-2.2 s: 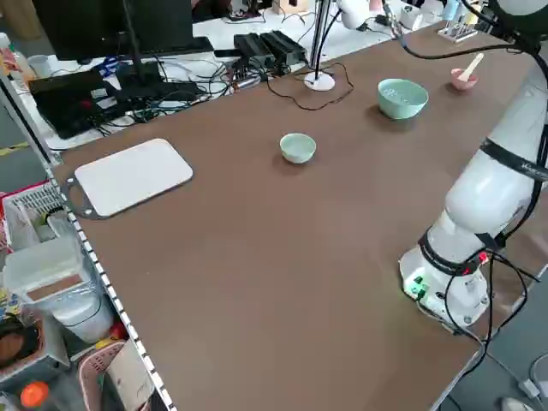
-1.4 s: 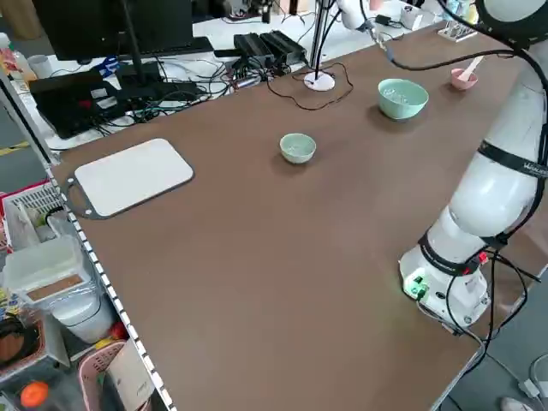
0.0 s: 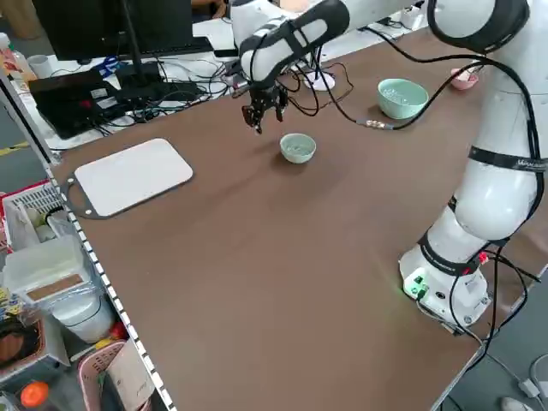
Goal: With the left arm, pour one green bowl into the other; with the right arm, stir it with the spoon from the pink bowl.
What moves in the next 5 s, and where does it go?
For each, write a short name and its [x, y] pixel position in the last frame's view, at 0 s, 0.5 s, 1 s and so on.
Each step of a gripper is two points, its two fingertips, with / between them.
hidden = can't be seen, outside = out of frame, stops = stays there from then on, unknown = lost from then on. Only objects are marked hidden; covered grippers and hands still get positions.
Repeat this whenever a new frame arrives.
small green bowl: [298, 148] [298, 148] [298, 148] [299, 130] [300, 112] [307, 95] [335, 79] [362, 63] [368, 62] [374, 60] [380, 60]
left gripper: [259, 133]/[281, 121] [271, 149]/[289, 138] [278, 157]/[290, 148] [282, 139]/[291, 132] [286, 121]/[291, 115] [295, 102]/[298, 98] [327, 84]/[330, 80] [360, 65]/[362, 62] [368, 65]/[371, 62] [377, 65]/[379, 62] [384, 66]/[387, 63]
right gripper: [481, 36]/[496, 41] [477, 46]/[491, 52] [475, 52]/[487, 58] [476, 54]/[485, 59] [476, 55]/[484, 59] [477, 57]/[482, 60] [476, 57]/[481, 59] [476, 57]/[480, 59] stops

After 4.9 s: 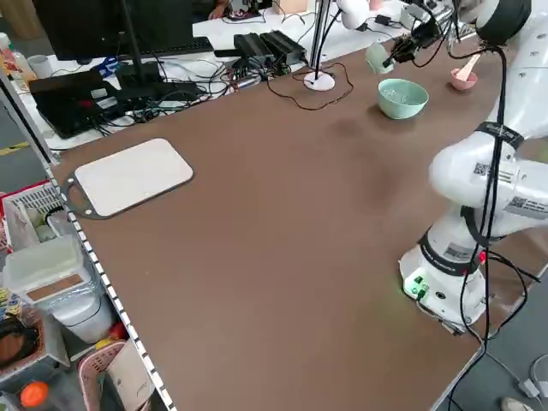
small green bowl: [379, 59] [383, 61] [387, 64] [390, 65] [392, 67] [394, 59] [392, 55] [382, 57] [371, 55] [339, 60] [314, 75]
wooden spoon: [468, 68] hidden hidden hidden [461, 41] [458, 38] [454, 38] [446, 43] [435, 45] [426, 49] [420, 55]
left gripper: [384, 65]/[386, 63] [387, 69]/[389, 66] [390, 72]/[392, 70] [392, 75]/[395, 73] [394, 75]/[397, 74] [396, 69]/[399, 68] [395, 65]/[398, 63] [389, 66]/[391, 63] [378, 58]/[380, 56] [340, 62]/[342, 58] [311, 77]/[313, 73]
right gripper: [476, 54]/[480, 57] [474, 47]/[479, 50] [473, 41]/[477, 43] [471, 34]/[475, 37] [467, 27]/[472, 30] [464, 23]/[468, 25] [459, 23]/[463, 25] [451, 27]/[455, 29] [440, 27]/[444, 28] [435, 27]/[439, 29] [430, 31]/[435, 33]

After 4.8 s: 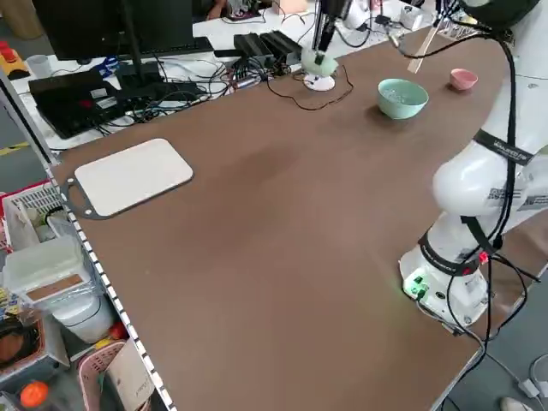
small green bowl: [319, 63] [307, 92] [294, 122] [289, 138] [289, 144] [289, 150] stops
wooden spoon: [421, 52] [419, 59] [416, 67] [414, 74] [413, 81] [412, 88] [408, 88] [405, 87] [406, 86] [406, 85] [398, 80]
left gripper: [318, 64]/[319, 60] [301, 97]/[304, 92] [285, 129]/[288, 125] [278, 145]/[283, 141] [278, 151]/[285, 145] [278, 157]/[287, 150] [271, 114]/[286, 104] [266, 89]/[285, 76] outside outside outside
right gripper: [432, 27]/[436, 29] [428, 36]/[433, 38] [425, 45]/[429, 47] [422, 54]/[427, 56] [420, 62]/[424, 64] [418, 71]/[422, 73] [414, 69]/[418, 71] [411, 68]/[415, 70] [412, 68]/[416, 69] [412, 67]/[416, 69] [407, 60]/[411, 62]

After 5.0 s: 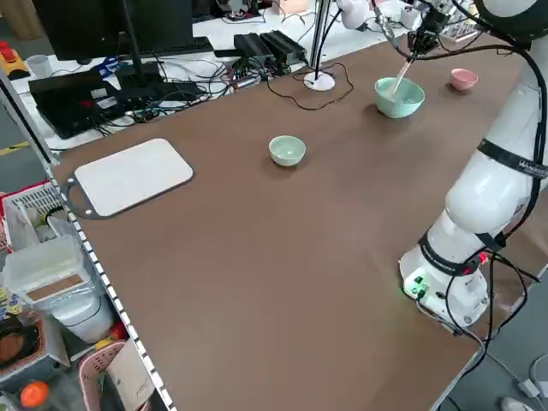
wooden spoon: [398, 80] [403, 77] [408, 75] [423, 63] [437, 52] [449, 45] [457, 45] [463, 46] [467, 51] [467, 57] [467, 62]
right gripper: [407, 60]/[411, 62] [412, 55]/[417, 57] [418, 50]/[422, 51] [431, 38]/[436, 40] [445, 26]/[449, 28] [457, 19]/[461, 21] [466, 21]/[470, 22] [473, 24]/[478, 26] [479, 30]/[483, 32] [482, 36]/[486, 38] [484, 42]/[488, 44]

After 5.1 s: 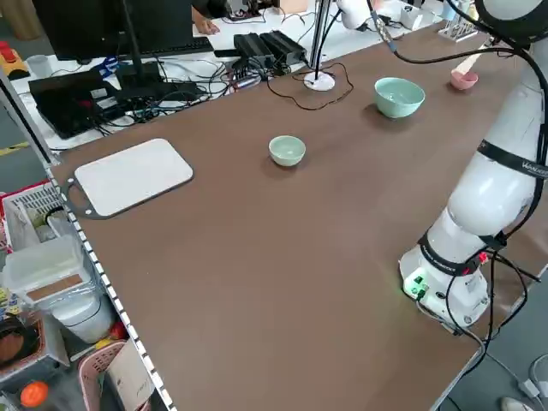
right gripper: [485, 43]/[489, 45] [486, 45]/[490, 47] [486, 46]/[490, 49] [487, 49]/[490, 51] [486, 52]/[489, 55] [485, 52]/[489, 57] [483, 52]/[489, 58] [482, 51]/[490, 60] [484, 49]/[493, 58] [486, 47]/[497, 55] [488, 44]/[501, 53]

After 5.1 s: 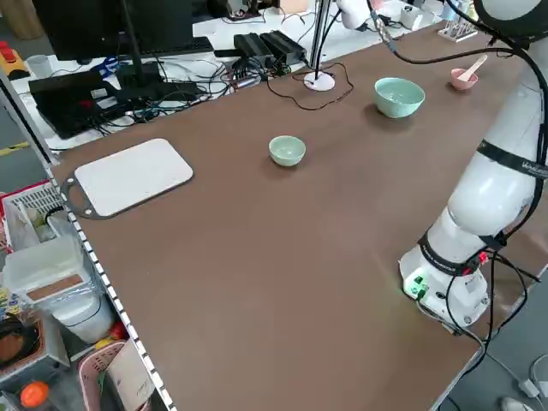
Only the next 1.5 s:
right gripper: [488, 44]/[502, 52] [494, 30]/[508, 39] outside outside

